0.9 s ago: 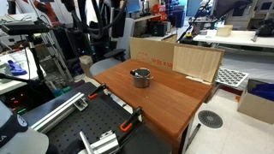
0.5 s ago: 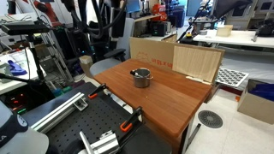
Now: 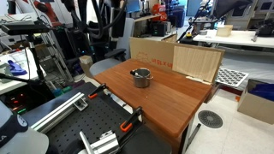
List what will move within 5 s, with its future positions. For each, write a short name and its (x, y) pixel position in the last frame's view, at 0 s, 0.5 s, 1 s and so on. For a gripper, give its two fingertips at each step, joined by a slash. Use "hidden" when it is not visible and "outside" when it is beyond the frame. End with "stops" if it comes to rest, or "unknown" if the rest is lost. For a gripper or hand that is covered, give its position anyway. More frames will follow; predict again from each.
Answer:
gripper: (112, 49)/(105, 35) (112, 49)/(105, 35) (111, 50)/(104, 37) (111, 57)/(105, 44) (120, 59)/(115, 48) (127, 61)/(122, 51) (130, 65)/(127, 57) (134, 71)/(131, 63) (135, 75)/(131, 69) (133, 75)/(131, 71) (132, 73)/(131, 72)

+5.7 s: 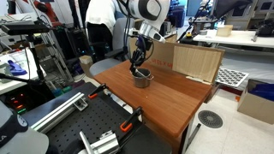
white marker with black cap: (139, 73) (136, 69) (133, 65) (129, 62) (130, 60) (131, 62) (134, 66) (134, 68) stops
gripper: (133, 72)/(132, 71) (131, 66)/(130, 65) (125, 64)/(124, 63) (121, 62)/(120, 60) (122, 60)/(121, 59) (123, 62)/(122, 61) (127, 67)/(126, 66) (128, 71)/(128, 70) (128, 71)/(127, 69) (128, 70)/(127, 66) (127, 66)/(124, 63)

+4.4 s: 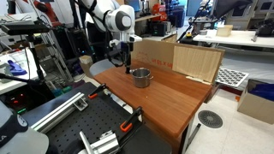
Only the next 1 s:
gripper: (128, 70)/(127, 67) (127, 68)/(125, 64) (124, 57)/(121, 53)

